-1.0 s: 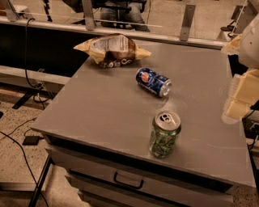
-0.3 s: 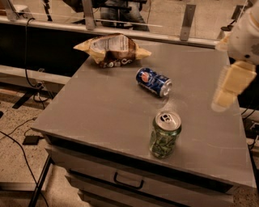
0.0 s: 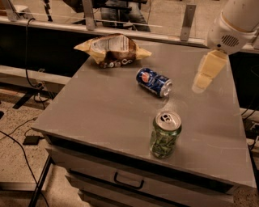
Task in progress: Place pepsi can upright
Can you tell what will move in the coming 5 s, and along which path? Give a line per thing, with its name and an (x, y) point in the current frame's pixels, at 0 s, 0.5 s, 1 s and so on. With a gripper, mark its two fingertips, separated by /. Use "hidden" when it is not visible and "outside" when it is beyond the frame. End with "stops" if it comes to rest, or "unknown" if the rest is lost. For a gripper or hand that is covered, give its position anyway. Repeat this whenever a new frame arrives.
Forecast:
blue pepsi can: (154, 82) (154, 82) (154, 82) (154, 82) (154, 82) (152, 84) (151, 79) (159, 74) (160, 73) (164, 69) (168, 65)
robot gripper: (197, 89)/(198, 77) (177, 81)/(180, 70) (151, 78)/(158, 67) (139, 84)/(148, 71) (133, 92)/(146, 74) (133, 90)/(143, 74) (133, 83)/(142, 70) (140, 77)/(148, 64) (142, 74)/(149, 62) (152, 68)/(159, 54) (163, 62)/(169, 46)

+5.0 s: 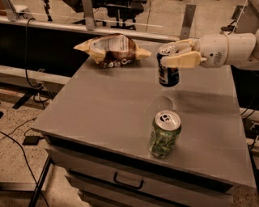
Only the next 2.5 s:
blue pepsi can: (168, 65) (165, 65) (170, 69) (175, 74) (174, 78) (174, 78)
robot gripper: (163, 62)/(169, 46) (160, 61)/(165, 46) (166, 65)/(169, 50) (175, 72)/(172, 52) (180, 81)/(173, 46) (184, 74)/(177, 34)

